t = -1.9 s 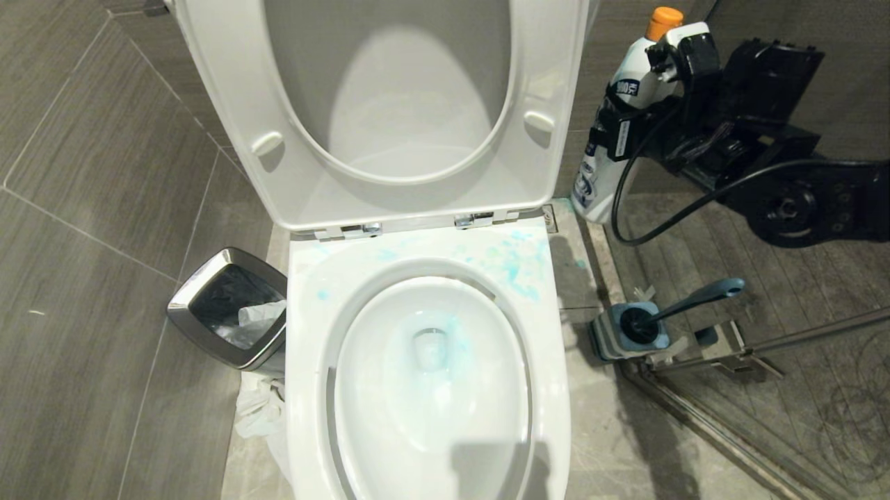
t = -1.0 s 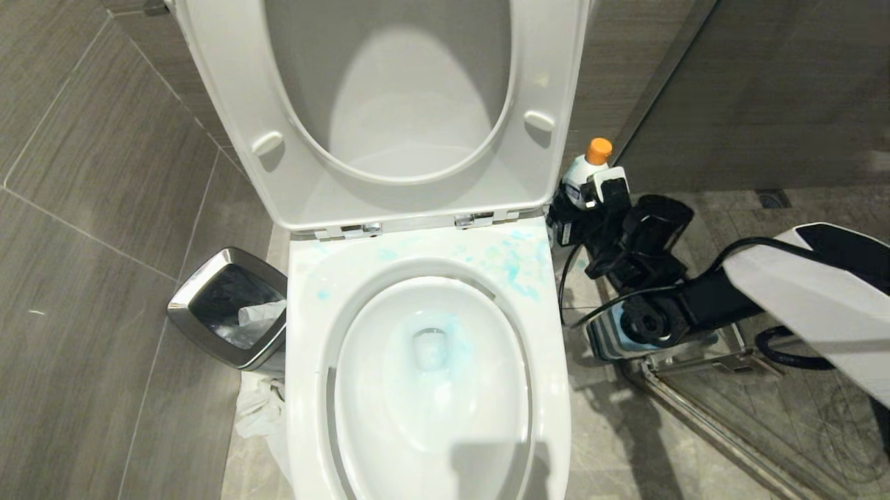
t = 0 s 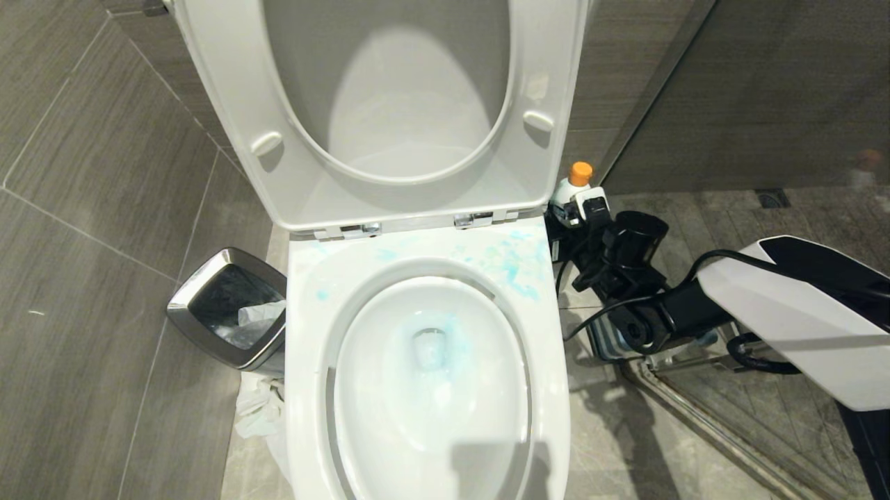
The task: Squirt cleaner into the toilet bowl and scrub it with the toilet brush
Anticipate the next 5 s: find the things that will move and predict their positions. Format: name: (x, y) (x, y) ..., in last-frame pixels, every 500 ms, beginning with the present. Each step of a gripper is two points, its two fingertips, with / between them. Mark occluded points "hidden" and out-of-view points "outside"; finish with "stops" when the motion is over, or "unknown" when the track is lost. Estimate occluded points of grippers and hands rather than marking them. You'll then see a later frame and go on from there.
white cleaner bottle with orange cap: (562, 224) (573, 227) (584, 231) (591, 232) (589, 227) (588, 222) (584, 210) (580, 197) (579, 198) (581, 201) (584, 204)
blue toilet brush with black bristles: (672, 312) (672, 312) (672, 312) (675, 310) (684, 304) (694, 297) (713, 287) (742, 276) (761, 274) stops
robot's right gripper: (548, 217)/(572, 211) (558, 211)/(583, 205) (588, 210)/(613, 205) (584, 226)/(608, 221) (583, 232)/(606, 227) (578, 233)/(601, 228) (566, 192)/(591, 186) (559, 171)/(584, 164) (559, 180)/(583, 173) (562, 184)/(586, 177) (559, 186)/(595, 175)

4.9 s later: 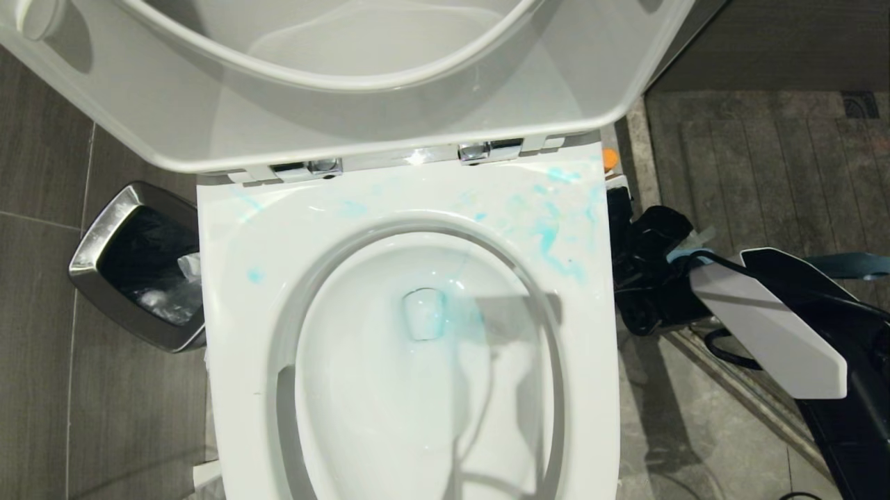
robot's right gripper: (561, 186)/(594, 176) (554, 189)/(599, 174) (561, 213)/(613, 196) (599, 193)/(629, 185) (646, 148)/(648, 148) (667, 130)/(668, 129) (677, 157)/(678, 156) (734, 202)/(736, 200) (733, 231)/(735, 229) (668, 243)/(669, 243) (707, 325)/(708, 325)

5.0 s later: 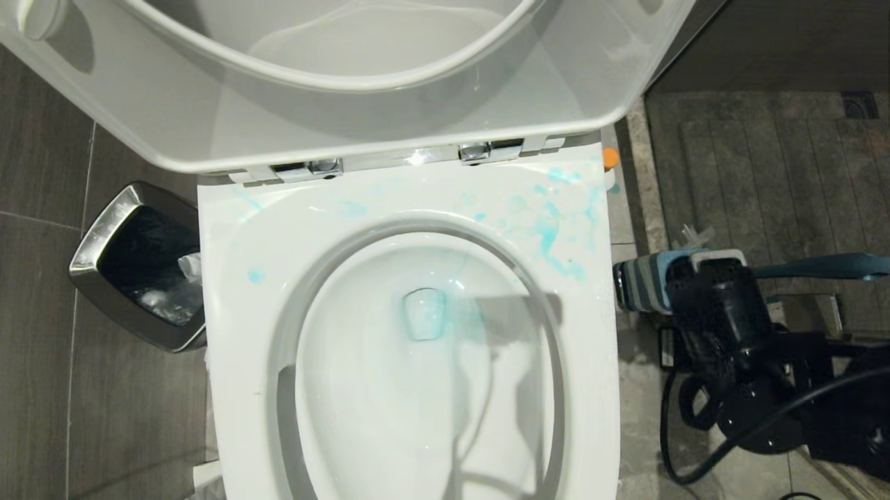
robot's right gripper: (707, 325)/(708, 325) (832, 410)/(834, 410) outside (793, 429)/(794, 428) (749, 363)/(750, 362) (682, 331)/(684, 331) (675, 354)/(720, 348) (694, 332)/(766, 327) (704, 307)/(782, 293) (724, 308)/(813, 291) (722, 296)/(810, 277)

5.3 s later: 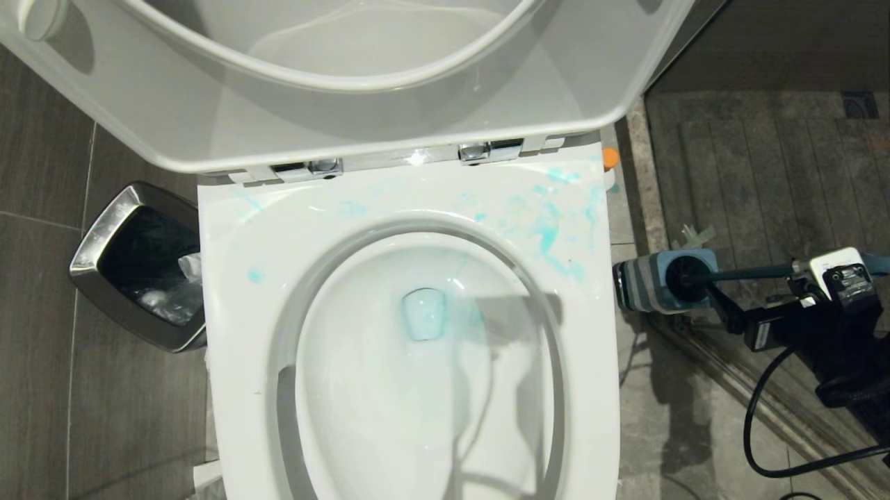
white cleaner bottle with orange cap: (584, 204) (584, 204) (584, 204) (584, 204) (584, 204) (584, 204) (584, 204) (583, 206) (582, 208) (576, 217) (565, 236)
blue toilet brush with black bristles: (761, 274) (760, 270) (759, 266) (756, 261) (756, 257) (776, 251) (791, 222) (782, 201) (773, 179) (769, 165) (772, 161)
robot's right gripper: (709, 291)/(792, 269) (709, 277)/(794, 252) (716, 265)/(792, 243) (746, 256)/(758, 252) (749, 262)/(762, 259) (798, 245)/(813, 241) (861, 181)/(877, 177) (845, 114)/(859, 112) (830, 98)/(844, 94) (838, 99)/(852, 96) (857, 84)/(872, 80)

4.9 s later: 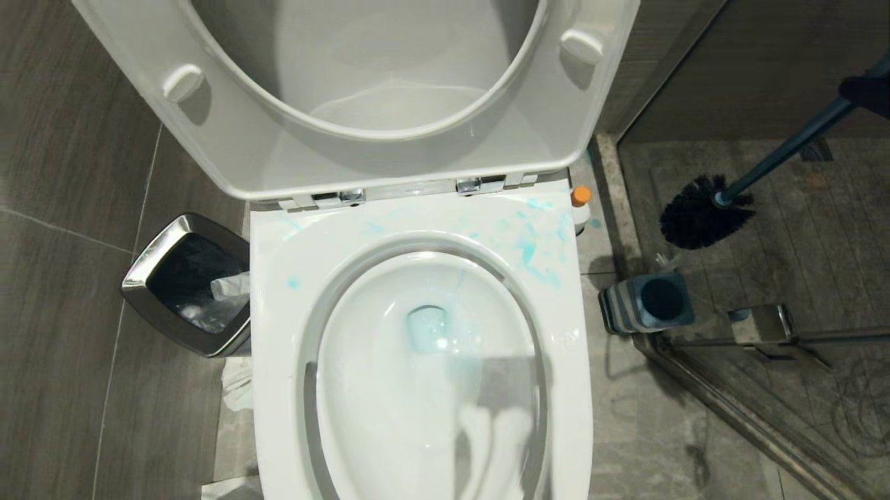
white cleaner bottle with orange cap: (567, 231) (557, 250) (550, 268) (545, 288) (542, 299) stops
blue toilet brush with black bristles: (772, 161) (773, 162) (758, 165) (698, 162) (608, 192) (517, 246) (438, 296) (437, 315) (436, 333) (435, 344) (434, 320)
robot's right gripper: (855, 86)/(870, 82) (862, 81)/(878, 77) (843, 83)/(857, 80) (769, 77)/(783, 74) (592, 120)/(605, 117) (469, 204)/(479, 201) (433, 271)/(441, 267) (422, 283)/(430, 280) (421, 306)/(428, 303) (432, 322)/(440, 318) (422, 285)/(431, 282)

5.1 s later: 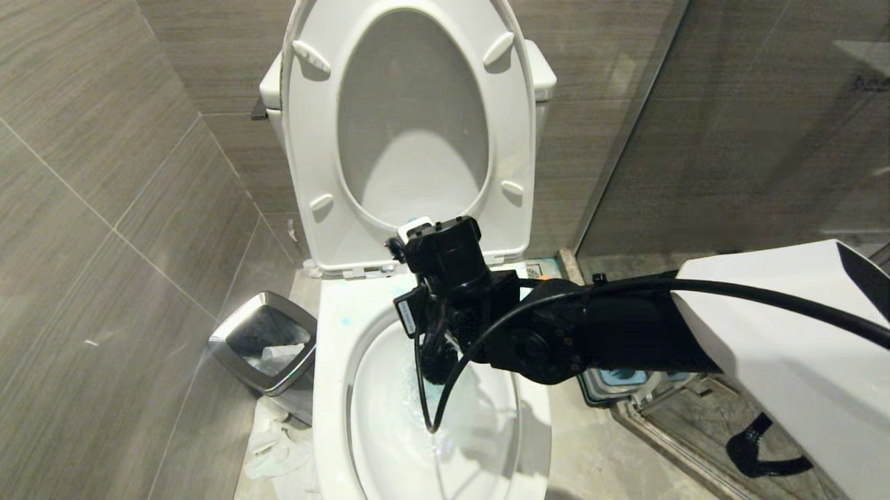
blue toilet brush with black bristles: (434, 317) (430, 353) (424, 337) (424, 330) stops
robot's right gripper: (422, 288)/(430, 284) (429, 346)/(437, 343) (428, 310)/(429, 309) (439, 301)/(440, 301) (464, 309)/(465, 309) (468, 296)/(469, 296) (463, 274)/(464, 274) (440, 278)/(450, 275) (420, 278)/(462, 266) (406, 261)/(459, 247) (395, 258)/(448, 244)

